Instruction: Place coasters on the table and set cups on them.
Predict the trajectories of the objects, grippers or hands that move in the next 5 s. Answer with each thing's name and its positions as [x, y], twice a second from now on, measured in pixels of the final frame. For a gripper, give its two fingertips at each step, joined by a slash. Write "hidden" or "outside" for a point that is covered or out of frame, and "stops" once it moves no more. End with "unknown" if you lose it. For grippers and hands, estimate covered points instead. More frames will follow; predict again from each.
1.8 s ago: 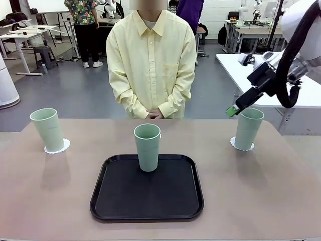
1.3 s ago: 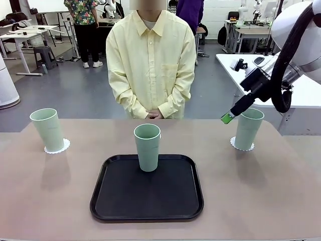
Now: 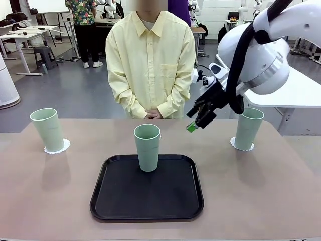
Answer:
robot's right gripper: [189, 117]/[189, 129] [175, 123]/[176, 137] [176, 134]/[175, 147] [174, 131]/[173, 144] [162, 140]/[164, 156] [156, 148]/[159, 166] [158, 148]/[161, 165] [160, 147]/[162, 164] [157, 144]/[159, 160] [155, 146]/[156, 161] [151, 145]/[152, 161]

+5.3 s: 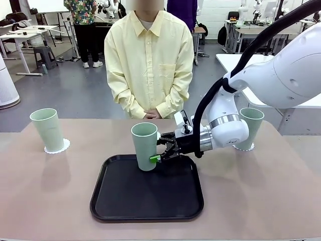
light green cup: [145, 146] [144, 145] [142, 144] [142, 145] [142, 147] [143, 145] [146, 131] [149, 117] [153, 107] [154, 103] [153, 101]
robot's right gripper: [150, 145]/[150, 159] [145, 146]/[145, 160] [144, 146]/[144, 160] [143, 147]/[143, 161] [140, 148]/[141, 163] [135, 155]/[135, 157] [139, 144]/[140, 156] [147, 113]/[145, 121] [147, 113]/[146, 121] [154, 105]/[155, 113] [149, 104]/[152, 111]

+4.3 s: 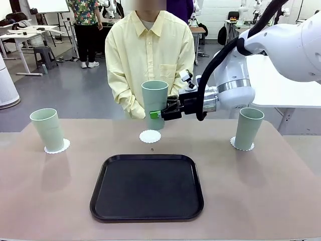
light green cup: [155, 104] [153, 102] [152, 101] [151, 104] [150, 110] [150, 113] [150, 116] [149, 118] [150, 120] stops
robot's right gripper: [151, 107]/[150, 115] [153, 105]/[156, 112] [149, 104]/[152, 111] [145, 107]/[149, 115] [146, 112]/[149, 121] [145, 114]/[148, 122] [144, 118]/[148, 126] [144, 120]/[147, 128] [144, 122]/[148, 130] [145, 121]/[149, 130] [145, 122]/[150, 131]

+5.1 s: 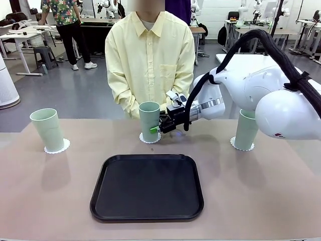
robot's right gripper: [146, 122]/[150, 131] [148, 123]/[153, 131] [151, 123]/[155, 131] [152, 122]/[156, 130] [158, 123]/[162, 131] [174, 122]/[176, 129] [197, 118]/[196, 122] [212, 116]/[200, 119] [215, 115]/[202, 119] stops

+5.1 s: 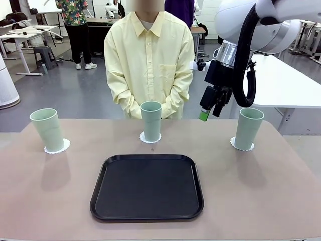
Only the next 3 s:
robot's right gripper: [215, 116]/[202, 119] [232, 117]/[218, 115] [278, 132]/[271, 119] [301, 137]/[305, 118] [303, 153]/[310, 134] stops

